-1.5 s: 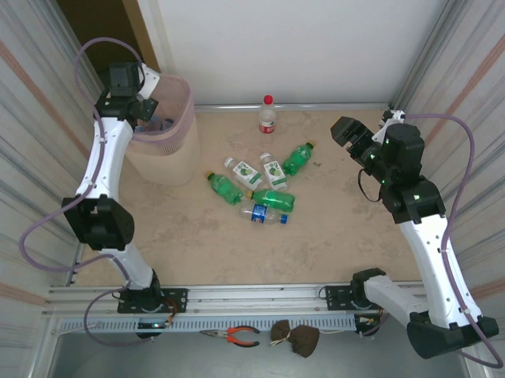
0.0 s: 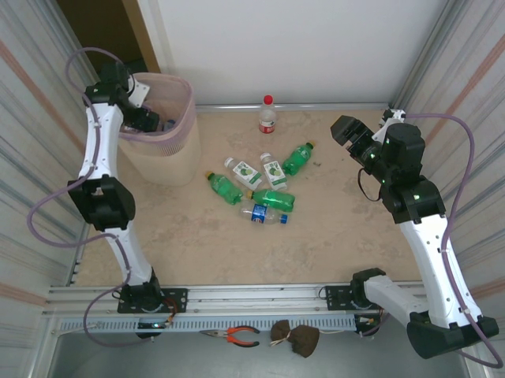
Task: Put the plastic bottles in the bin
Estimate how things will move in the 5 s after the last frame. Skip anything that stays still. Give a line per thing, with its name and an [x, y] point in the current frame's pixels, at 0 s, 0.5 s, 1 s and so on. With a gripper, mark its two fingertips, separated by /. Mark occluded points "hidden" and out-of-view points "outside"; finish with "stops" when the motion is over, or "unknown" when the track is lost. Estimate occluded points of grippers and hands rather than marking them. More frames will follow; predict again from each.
robot's left gripper: [126, 117]/[152, 125] [124, 103]/[151, 109] [136, 102]/[148, 105] [140, 103]/[150, 106] [143, 106]/[152, 109] [138, 92]/[150, 94] [156, 113]/[167, 114] [172, 132]/[183, 133] [174, 137]/[185, 138] stops
robot's right gripper: [338, 121]/[354, 135] [337, 122]/[354, 136] [337, 122]/[354, 136] [335, 122]/[352, 136] [335, 122]/[352, 136] [316, 135]/[340, 136] [281, 190]/[293, 168] [269, 223]/[273, 201] [270, 223]/[274, 202] [270, 232]/[273, 212] [270, 231]/[272, 217]

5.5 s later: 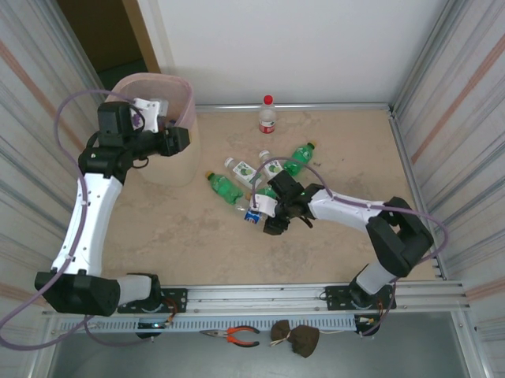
clear bottle with blue label: [255, 216] [250, 176] [257, 167] [263, 158] [268, 151] [269, 153] [266, 147] [245, 127] [191, 96] [158, 98] [155, 109]
robot's left gripper: [180, 133]/[191, 135] [189, 116]/[201, 122] [226, 115]/[234, 140] [266, 126]/[264, 165] [274, 141]/[270, 169] [274, 145]/[270, 168] [274, 145]/[271, 165] [251, 122]/[257, 139] [183, 92]/[198, 99] [146, 89]/[161, 93] [151, 116]/[163, 120]
robot's right gripper: [265, 227]/[268, 214] [253, 196]/[260, 182] [257, 174]/[264, 158] [258, 177]/[263, 155] [258, 180]/[263, 158] [258, 184]/[264, 159] [263, 192]/[273, 156] [277, 190]/[292, 155] [278, 189]/[294, 155] [273, 189]/[289, 156] [270, 189]/[286, 156]

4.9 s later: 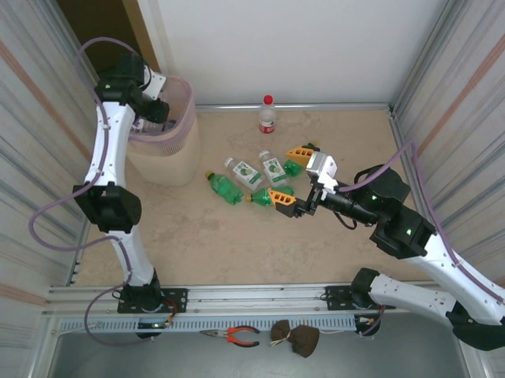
clear bottle with blue label: [155, 109] hidden hidden [158, 121] [158, 121] hidden hidden hidden hidden hidden hidden
robot's left gripper: [151, 110]/[163, 114] [150, 124]/[163, 129] [148, 120]/[168, 127] [146, 110]/[169, 118] [147, 104]/[169, 112] [161, 108]/[182, 114] [182, 121]/[201, 127] [187, 125]/[206, 131] stops
robot's right gripper: [270, 189]/[286, 156] [270, 189]/[286, 156] [268, 188]/[285, 155] [269, 182]/[287, 149] [283, 147]/[306, 128] [296, 139]/[317, 135] [297, 141]/[317, 147] [296, 146]/[316, 161] [287, 158]/[303, 173] [288, 160]/[301, 173] [289, 162]/[300, 173]

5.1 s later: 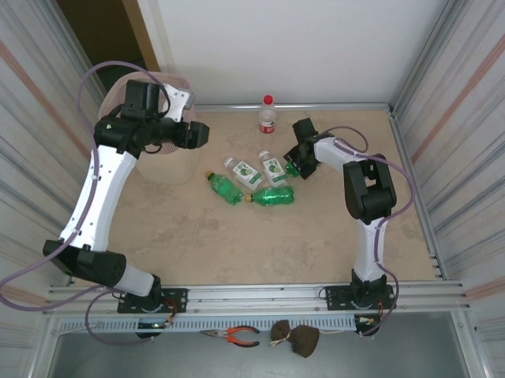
green bottle with yellow cap: [300, 158] [308, 152] [309, 120] [292, 126] [282, 135] [284, 134] [286, 134] [288, 134] [249, 98] [185, 83] [151, 84]
robot's left gripper: [189, 128]/[208, 133] [195, 123]/[212, 128] [206, 109]/[220, 117] [235, 106]/[245, 127] [276, 111]/[279, 146] [295, 121]/[301, 151] [296, 123]/[301, 146] [295, 123]/[300, 145] [254, 94]/[265, 108] [178, 91]/[190, 86] [142, 91]/[147, 75]
robot's right gripper: [290, 162]/[300, 173] [298, 157]/[310, 167] [296, 137]/[310, 137] [282, 145]/[294, 132] [274, 154]/[283, 135] [276, 152]/[287, 133] [277, 151]/[288, 132] [275, 155]/[292, 128] [283, 160]/[301, 131] stops

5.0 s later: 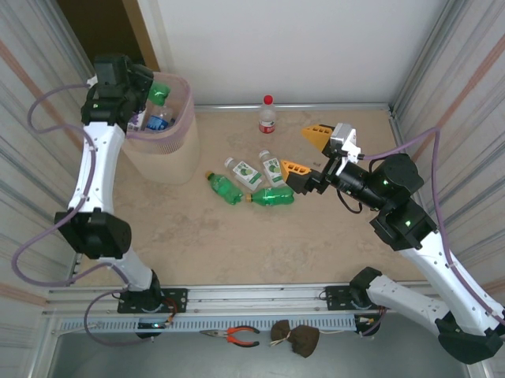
green bottle with yellow cap: [151, 84] [159, 97] [165, 101] [167, 107] stops
robot's left gripper: [142, 92]/[147, 76] [160, 106]/[161, 90] [163, 107]/[163, 85] [157, 95]/[156, 73] [161, 86]/[163, 69] [154, 79]/[161, 66] [164, 111]/[175, 102] [168, 122]/[180, 113] [182, 128]/[194, 118] stops
robot's right gripper: [284, 160]/[303, 132] [283, 160]/[303, 134] [283, 159]/[303, 133] [284, 159]/[304, 133] [284, 156]/[306, 133] [292, 131]/[315, 120] [278, 120]/[296, 113] [266, 94]/[283, 87] [261, 94]/[276, 88] [260, 101]/[270, 97] [262, 101]/[269, 98]

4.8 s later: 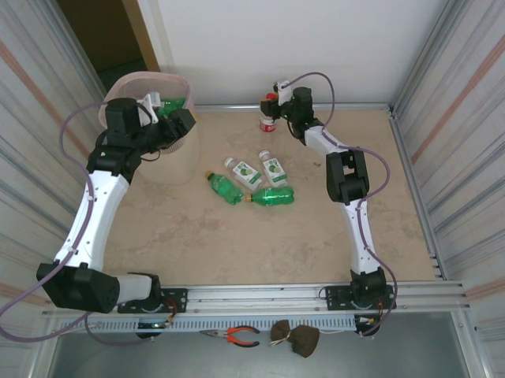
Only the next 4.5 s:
clear bottle with red cap: [268, 114] [271, 113] [282, 122] [280, 160] [275, 180] [280, 179] [282, 176] [281, 176] [278, 172] [262, 146]
robot's left gripper: [183, 129]/[196, 119] [180, 125]/[195, 118] [198, 117]/[212, 125] [249, 143]/[254, 172] [279, 172]/[276, 203] [280, 173]/[277, 201] [283, 171]/[279, 199] [283, 174]/[280, 195] [282, 175]/[278, 196] [254, 138]/[260, 156]
robot's right gripper: [261, 100]/[269, 96] [264, 98]/[271, 94] [273, 102]/[280, 96] [273, 144]/[276, 133] [264, 173]/[265, 159] [272, 167]/[274, 152] [274, 163]/[278, 148] [275, 163]/[278, 148] [275, 166]/[285, 134] [297, 167]/[312, 132]

